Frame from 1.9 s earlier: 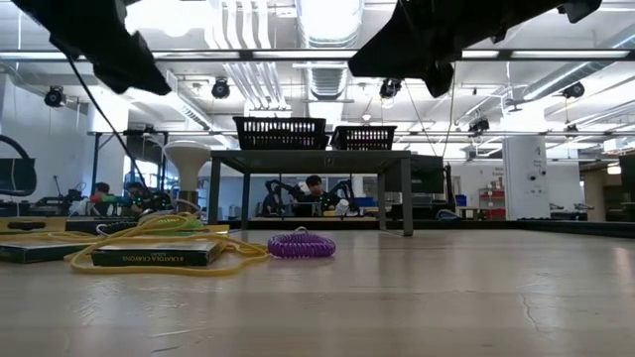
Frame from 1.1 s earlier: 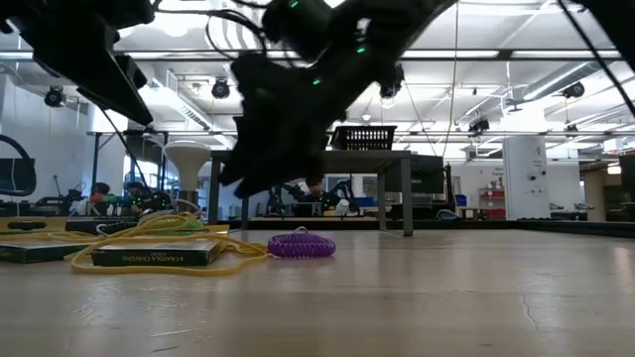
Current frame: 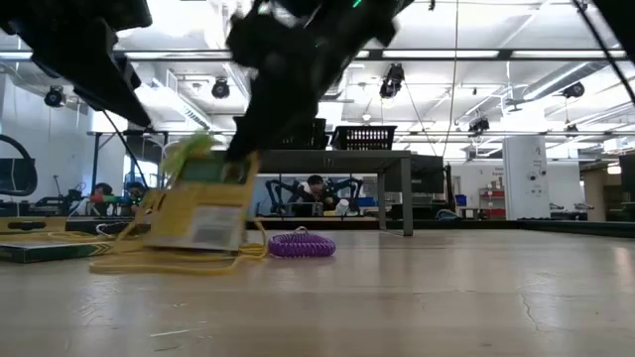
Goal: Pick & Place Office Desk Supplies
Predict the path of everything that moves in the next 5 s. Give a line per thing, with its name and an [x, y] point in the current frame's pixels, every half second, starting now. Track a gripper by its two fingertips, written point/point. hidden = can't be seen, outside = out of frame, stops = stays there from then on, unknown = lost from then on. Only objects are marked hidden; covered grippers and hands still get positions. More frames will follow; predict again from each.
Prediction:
yellow and green crayon box: [201, 201] [264, 177] [297, 150] [284, 121] [276, 92] [268, 63] [261, 35] [274, 61] [283, 85] [282, 104] [280, 113]
purple coil keychain: [302, 245] [329, 245] [345, 245] stops
green coil keychain: [187, 153] [223, 175] [254, 200] [276, 230] [281, 236] stops
yellow rubber band: [195, 238] [206, 245] [212, 250] stops
robot's left gripper: [153, 121]/[147, 113] [208, 69]/[203, 54] [226, 72]/[225, 59] [227, 78]/[225, 66] [246, 62]/[241, 27] [299, 44]/[300, 23] [283, 19]/[282, 15] [270, 35]/[271, 35] [286, 105]/[287, 106] [284, 117]/[285, 119] [282, 126]/[283, 128]
robot's right gripper: [235, 155]/[235, 155] [305, 104]/[305, 104] [297, 126]/[297, 126] [299, 85]/[299, 85] [291, 5]/[291, 5] outside outside outside outside outside outside

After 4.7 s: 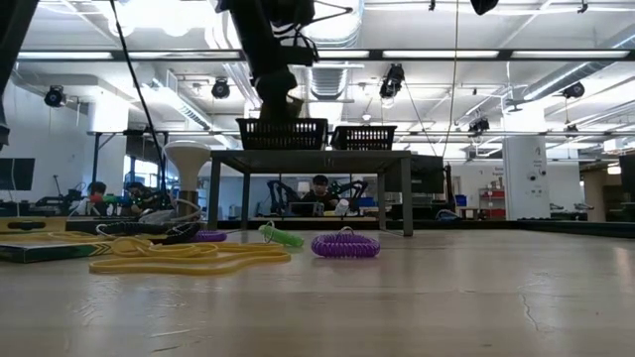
yellow and green crayon box: [281, 112] [280, 114] [278, 114] [273, 113] [268, 112] [263, 109] [257, 110] [266, 114] [271, 115] [278, 116] [265, 117]
robot's left gripper: [283, 120]/[284, 123] [283, 124]/[284, 128] [281, 124]/[282, 125] [275, 121]/[276, 123] [271, 121]/[274, 123] [267, 104]/[270, 104] [261, 111]/[264, 112] [260, 112]/[268, 112] [274, 106]/[282, 105] [285, 102]/[285, 102] [266, 102]/[266, 102]
robot's right gripper: outside outside outside outside outside outside outside stops

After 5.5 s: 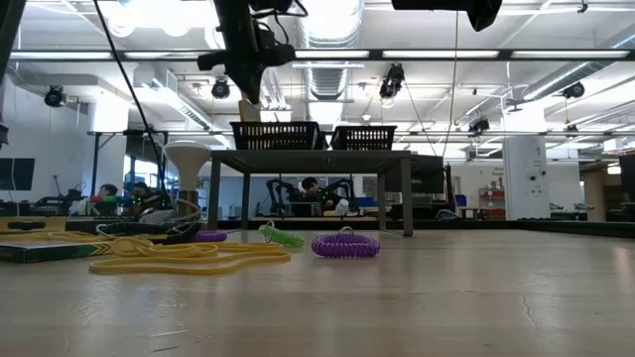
robot's left gripper: [254, 103]/[255, 103] [277, 105]/[278, 105] [289, 113]/[298, 112] [279, 73]/[289, 68] [198, 101]/[198, 101] [219, 135]/[219, 135] [231, 136]/[231, 136] [235, 124]/[235, 124] [277, 111]/[277, 111] [277, 137]/[277, 137] [279, 133]/[279, 133]
robot's right gripper: [392, 2]/[393, 6] [393, 5]/[394, 9] [393, 6]/[394, 9] [393, 5]/[394, 8] [394, 7]/[395, 10] [392, 1]/[393, 5] outside/[392, 2] outside/[392, 2] [377, 8]/[379, 11] stops

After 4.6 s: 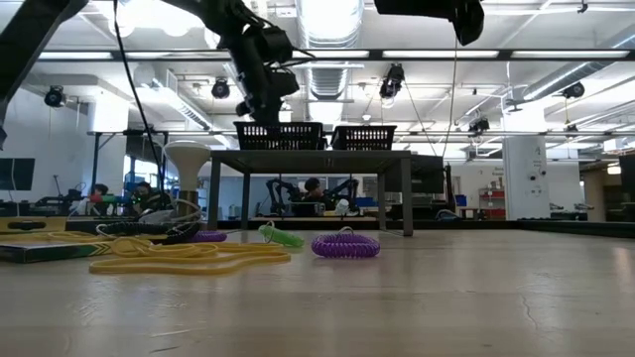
purple coil keychain: [345, 245] [345, 245] [345, 245] [345, 245] [345, 245] [357, 245] [332, 99] [352, 106] hidden hidden hidden
robot's left gripper: [278, 138]/[278, 138] [278, 129]/[278, 129] [278, 57]/[278, 57] [232, 26]/[232, 26] [198, 53]/[198, 53] [200, 51]/[200, 51] [201, 50]/[201, 50] stops
robot's right gripper: [376, 5]/[377, 10] [376, 4]/[377, 8] [384, 33]/[386, 36] [389, 139]/[391, 148] [328, 228]/[332, 230] [355, 241]/[355, 241] [334, 82]/[334, 82] [363, 103]/[363, 103] [370, 137]/[371, 137] [351, 83]/[358, 88] [297, 53]/[301, 61]

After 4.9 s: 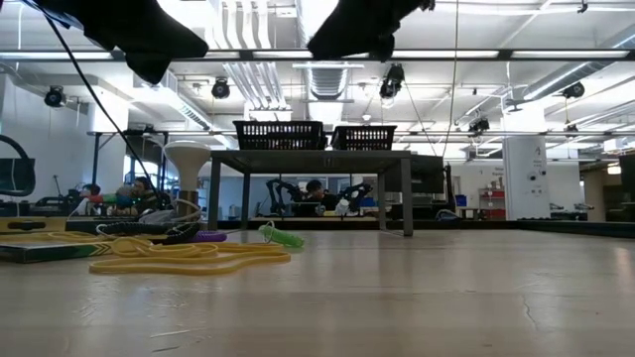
yellow rubber band: [212, 250] [214, 249] [216, 249] [282, 183] [320, 117] [310, 79] hidden hidden hidden hidden hidden
robot's left gripper: [205, 50]/[205, 50] [207, 51]/[207, 51] [209, 53]/[209, 53] [209, 54]/[209, 54] [209, 56]/[208, 56] [210, 58]/[210, 58] [212, 59]/[212, 59] [212, 59]/[212, 59] [212, 59]/[212, 59] [192, 99]/[192, 99] [111, 182]/[111, 182]
robot's right gripper: [310, 51]/[314, 58] [263, 193]/[270, 198] [252, 245]/[254, 243] [282, 176]/[282, 176] [291, 20]/[291, 20] [297, 63]/[297, 63] [297, 125]/[297, 125] [310, 111]/[314, 112] [299, 75]/[302, 79] [308, 98]/[311, 99] [343, 160]/[347, 161]

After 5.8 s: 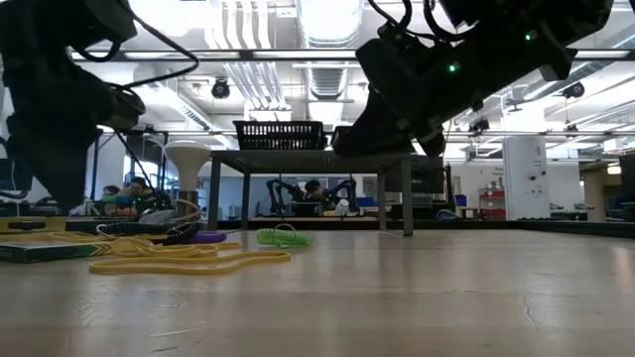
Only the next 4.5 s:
yellow and green crayon box: [28, 227] [28, 227] [28, 227] [19, 227] [25, 219] [71, 196] [137, 167] [189, 137] [200, 139] [281, 36]
yellow and green crayon box: [42, 251] [42, 251] [42, 251] [42, 251] [42, 251] [44, 251] [47, 250] [58, 249] stops
black coil keychain: [149, 232] [149, 232] [149, 232] [149, 232] [149, 232] [154, 232] [163, 232] [183, 235] stops
robot's left gripper: [70, 208]/[76, 205] [36, 208]/[44, 210] [63, 211]/[75, 213] [46, 224]/[57, 229] [45, 221]/[46, 221] [94, 156]/[94, 156] [157, 119]/[157, 119] [189, 85]/[189, 84] [218, 33]/[213, 20] [234, 4]/outside
robot's right gripper: [338, 153]/[341, 155] [337, 153]/[341, 155] [338, 153]/[342, 155] [338, 153]/[341, 154] [337, 152]/[341, 154] [312, 130]/[317, 135] [234, 91]/[245, 107] [182, 94]/[192, 116] [200, 125]/[201, 128] [274, 26]/[274, 30]

